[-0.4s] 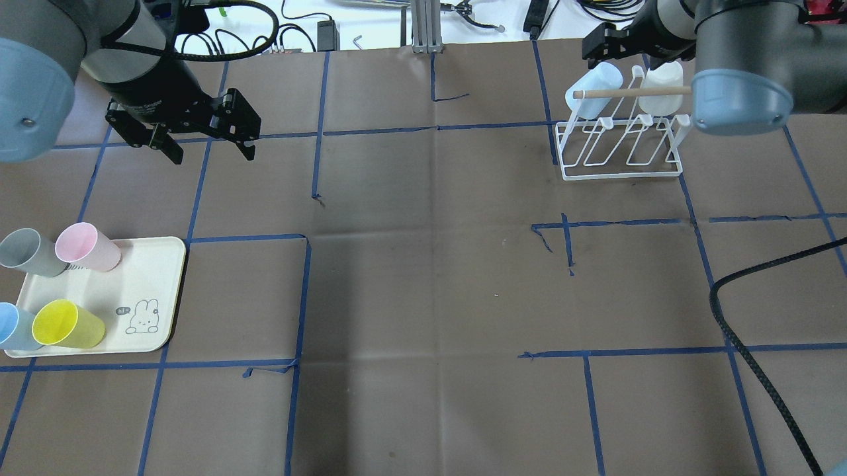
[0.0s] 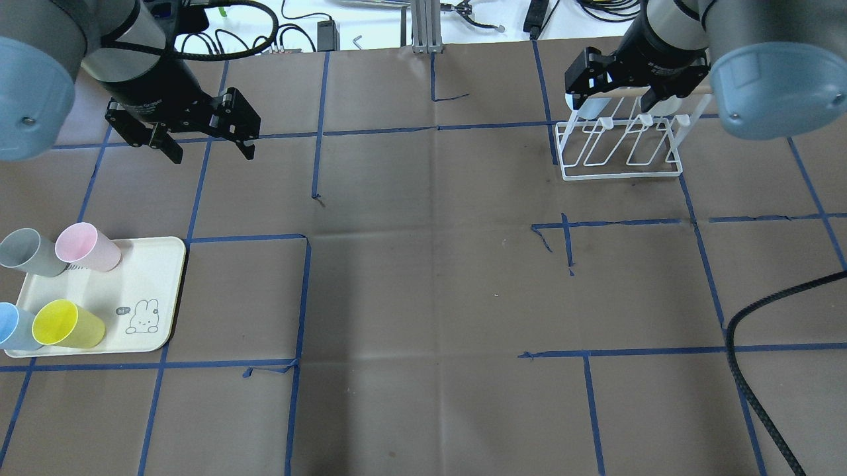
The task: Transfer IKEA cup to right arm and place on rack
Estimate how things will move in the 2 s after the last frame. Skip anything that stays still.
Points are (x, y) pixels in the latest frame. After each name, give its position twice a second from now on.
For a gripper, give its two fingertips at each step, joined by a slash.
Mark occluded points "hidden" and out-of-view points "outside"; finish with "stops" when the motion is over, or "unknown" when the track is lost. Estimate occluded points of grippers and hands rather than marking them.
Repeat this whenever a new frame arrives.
robot's right gripper: (577, 106)/(639, 109) (582, 142)/(653, 142) (574, 153)/(646, 151) stops

